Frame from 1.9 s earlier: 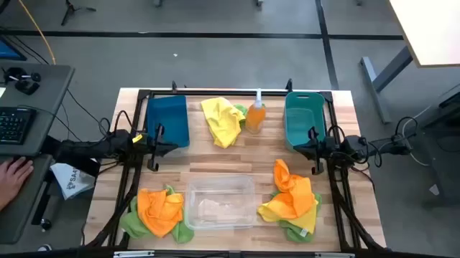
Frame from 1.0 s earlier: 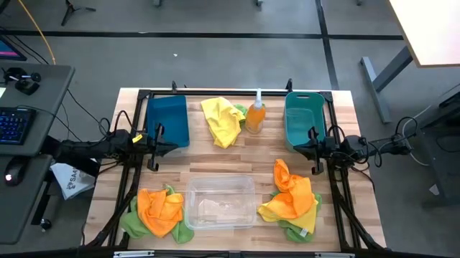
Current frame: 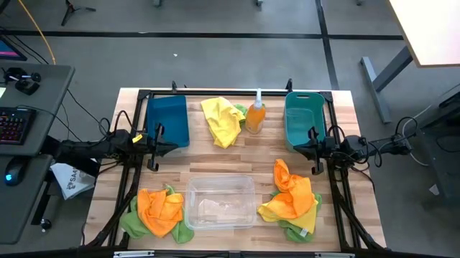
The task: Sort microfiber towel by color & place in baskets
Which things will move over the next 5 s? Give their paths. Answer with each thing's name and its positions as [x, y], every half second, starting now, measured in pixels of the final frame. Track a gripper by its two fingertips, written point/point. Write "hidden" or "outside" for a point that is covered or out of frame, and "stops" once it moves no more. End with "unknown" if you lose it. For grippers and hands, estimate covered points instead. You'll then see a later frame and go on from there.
yellow microfiber towel: [223, 120] [223, 120] [223, 120] [223, 120] [223, 120] [223, 121] [223, 122] [222, 121] [219, 120] [207, 156] [216, 199]
robot's left gripper: [178, 147]/[178, 147] [178, 147]/[178, 147] [178, 147]/[178, 147] [177, 146]/[177, 146] [164, 119]/[164, 120] [211, 118]/[216, 125] [225, 117]/[233, 123] [220, 120]/[225, 125] [214, 101]/[214, 101] [192, 158]/[192, 158] [214, 196]/[214, 196]

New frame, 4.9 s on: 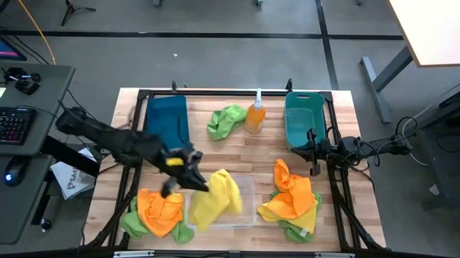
yellow microfiber towel: [215, 199] [221, 203] [223, 204] stops
robot's left gripper: [210, 191]/[210, 191] [222, 201]/[222, 201] [223, 203]/[221, 209] [233, 160]/[234, 175] [206, 128]/[207, 143] [195, 123]/[196, 138] [191, 126]/[192, 140] [183, 124]/[184, 138] [182, 123]/[184, 136] stops
robot's right gripper: [291, 150]/[291, 150] [291, 151]/[291, 150] [291, 151]/[291, 151] [291, 151]/[291, 151] [291, 150]/[291, 150] [324, 123]/[324, 123] [303, 199]/[303, 198] [319, 229]/[325, 222] [309, 211]/[313, 202] [311, 211]/[312, 201] [311, 211]/[311, 211]

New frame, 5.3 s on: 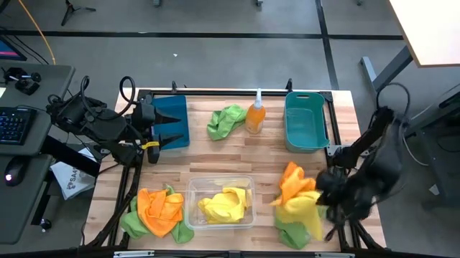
yellow microfiber towel: [301, 210] [282, 182] [231, 214] [219, 199] [218, 205] stops
orange microfiber towel: [294, 184] [278, 181] [279, 182] [279, 182] [279, 182] [278, 182] [277, 181] [278, 181] [290, 146] [310, 114] [312, 116]
robot's left gripper: [182, 120]/[185, 134] [181, 117]/[185, 131] [181, 117]/[184, 130] [183, 128]/[183, 142] [185, 134]/[185, 148] [189, 137]/[191, 150] [197, 142]/[200, 155] [198, 137]/[201, 150] [187, 111]/[192, 125] [188, 110]/[193, 123] [191, 115]/[196, 129]
robot's right gripper: [317, 202]/[317, 202] [290, 169]/[290, 169] [236, 195]/[236, 195] [223, 200]/[223, 200] [224, 204]/[223, 198] [277, 179]/[278, 165] [293, 178]/[295, 166] [286, 176]/[287, 170] [303, 135]/[303, 135] [334, 91]/[334, 91] [304, 118]/[304, 118]

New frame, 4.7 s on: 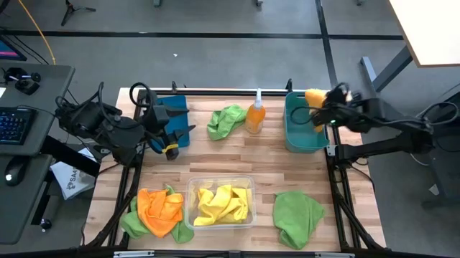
orange microfiber towel: [318, 108] [308, 122] [303, 128] stops
orange microfiber towel: [160, 211] [160, 211] [160, 211] [160, 211] [160, 211] [160, 212] [174, 199] [209, 164] [244, 130] [255, 120] [254, 133]
robot's left gripper: [190, 112]/[195, 125] [191, 116]/[196, 129] [191, 116]/[196, 130] [193, 168]/[193, 181] [153, 200]/[158, 210] [155, 194]/[163, 200] [160, 192]/[160, 193] [192, 111]/[192, 111] [248, 86]/[248, 86] [265, 98]/[265, 98] [267, 104]/[267, 104]
robot's right gripper: [324, 102]/[324, 102] [313, 118]/[313, 118] [309, 116]/[314, 115] [296, 118]/[309, 115] [292, 117]/[304, 114] [292, 118]/[304, 114] [292, 117]/[304, 113] [281, 108]/[286, 105] [283, 114]/[281, 106] [260, 120]/[264, 109] [249, 131]/[251, 117]

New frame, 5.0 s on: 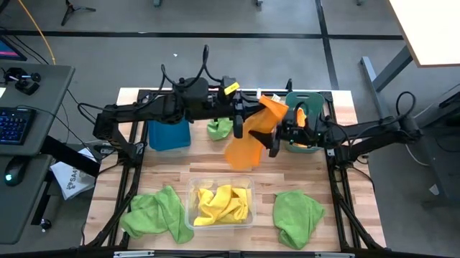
orange microfiber towel: [254, 133] [263, 128] [282, 123] [300, 119] [304, 120] [304, 123] [304, 120] [302, 125] stops
robot's left gripper: [267, 104]/[267, 104] [245, 105]/[247, 112] [194, 106]/[199, 113] [204, 141]/[207, 149] [200, 147]/[201, 156] [199, 145]/[201, 154] [201, 138]/[203, 147] stops
robot's right gripper: [249, 131]/[251, 117] [265, 121]/[265, 120] [319, 85]/[319, 85] [305, 101]/[305, 101] [305, 116]/[305, 116] [300, 116]/[306, 118] [307, 107]/[319, 109] [302, 136]/[313, 136] [317, 115]/[331, 116] [311, 122]/[325, 121] [306, 126]/[317, 122]

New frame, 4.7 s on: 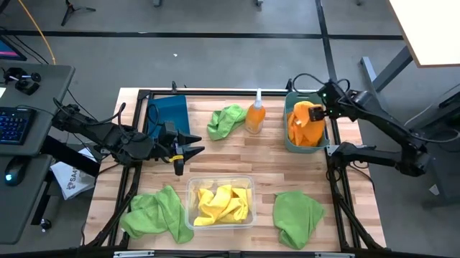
orange microfiber towel: [307, 123] [304, 128] [301, 132] [300, 135] [300, 135] [302, 131] stops
green microfiber towel: [297, 217] [297, 217] [297, 217] [297, 217] [297, 217] [297, 217] [297, 217] [297, 217] [297, 217] [297, 217] [292, 209]
robot's right gripper: [317, 113]/[331, 111] [316, 143]/[325, 137] [308, 145]/[316, 142] [298, 142]/[303, 140] [293, 139]/[299, 136] [295, 126]/[300, 122] [304, 135]/[310, 132] [300, 123]/[307, 121] [300, 109]/[307, 108] [297, 160]/[302, 158] [304, 208]/[310, 201]

